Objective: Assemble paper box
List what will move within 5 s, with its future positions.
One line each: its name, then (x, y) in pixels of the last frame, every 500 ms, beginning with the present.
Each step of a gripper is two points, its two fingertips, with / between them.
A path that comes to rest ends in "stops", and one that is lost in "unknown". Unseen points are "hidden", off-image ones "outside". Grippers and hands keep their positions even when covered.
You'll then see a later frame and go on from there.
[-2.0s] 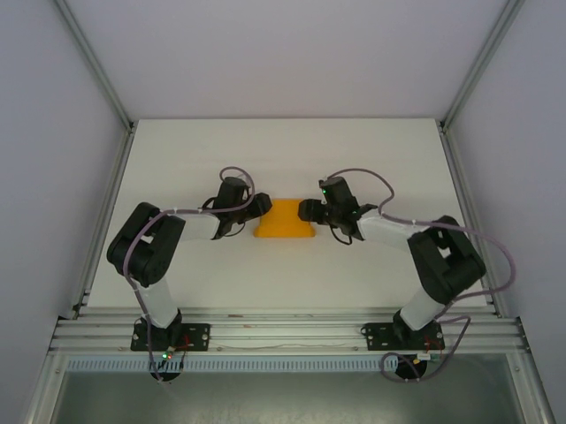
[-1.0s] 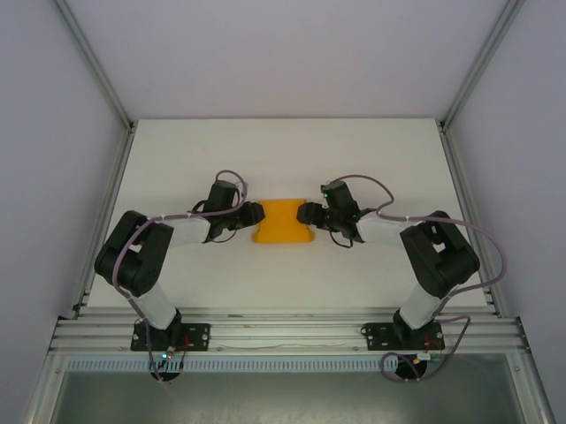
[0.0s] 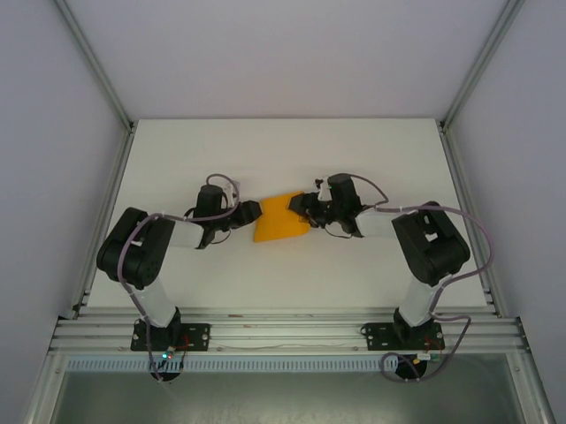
orange paper box: (282, 217) (296, 203) (299, 204) (298, 201) (300, 198) (300, 200) (295, 212) (290, 219) stops
robot's left gripper: (257, 211)/(265, 209) (281, 180)/(295, 209) (283, 199)/(289, 230) (275, 186)/(284, 216) (279, 195)/(282, 209) (277, 196)/(279, 209) (275, 212)/(274, 223) (281, 211)/(281, 224) stops
robot's right gripper: (284, 210)/(291, 213) (303, 191)/(310, 200) (304, 194)/(310, 205) (301, 194)/(305, 206) (302, 191)/(305, 204) (316, 184)/(326, 212) (345, 190)/(369, 178) (322, 214)/(335, 195) (316, 220)/(325, 203) (316, 205)/(316, 204) (312, 203)/(312, 203)

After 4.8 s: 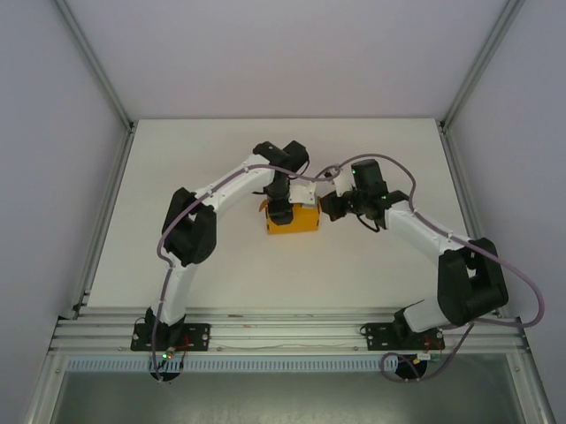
robot's left gripper: (286, 210)/(286, 223) (286, 210)/(286, 223) (286, 209)/(288, 223) (285, 209)/(288, 223) (281, 195)/(290, 224) (249, 199)/(268, 216) (253, 199)/(264, 207) (254, 203)/(260, 207) (261, 206)/(261, 206) stops
robot's right gripper: (315, 202)/(315, 202) (315, 203)/(315, 203) (313, 204)/(313, 204) (311, 209)/(312, 209) (310, 208)/(310, 208) (307, 209)/(307, 209) stops

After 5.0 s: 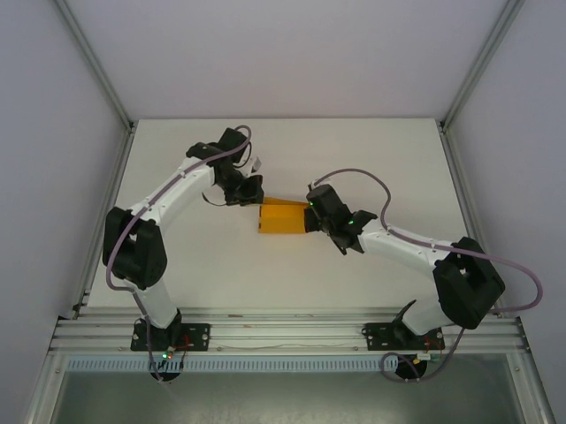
robot's left gripper: (263, 204)/(263, 204) (262, 222)/(263, 222) (253, 218)/(269, 219) (255, 207)/(272, 204) (260, 213)/(272, 209) (261, 213)/(272, 209) (261, 215)/(271, 213) (267, 214)/(272, 215) (264, 211)/(274, 212) (237, 185)/(268, 185) (199, 205)/(231, 201)
robot's right gripper: (306, 212)/(306, 212) (306, 213)/(306, 213) (305, 212)/(305, 212) (305, 212)/(305, 212) (303, 216)/(309, 213) (304, 213)/(320, 206) (303, 215)/(310, 213) (308, 215)/(310, 214) (304, 213)/(314, 208) (288, 215)/(307, 189) (289, 230)/(284, 201)

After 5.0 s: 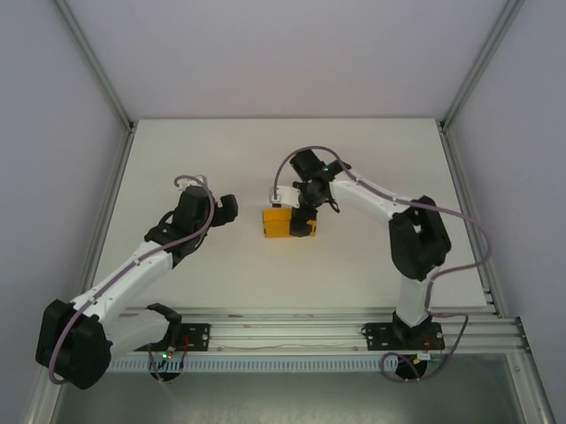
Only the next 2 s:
robot's left gripper: (200, 205)/(231, 200) (192, 210)/(224, 205) (184, 205)/(217, 199) (184, 203)/(217, 198) (149, 211)/(181, 201)
robot's right gripper: (289, 230)/(284, 201) (290, 218)/(287, 205) (299, 227)/(294, 203) (300, 237)/(299, 204) (369, 201)/(402, 195)

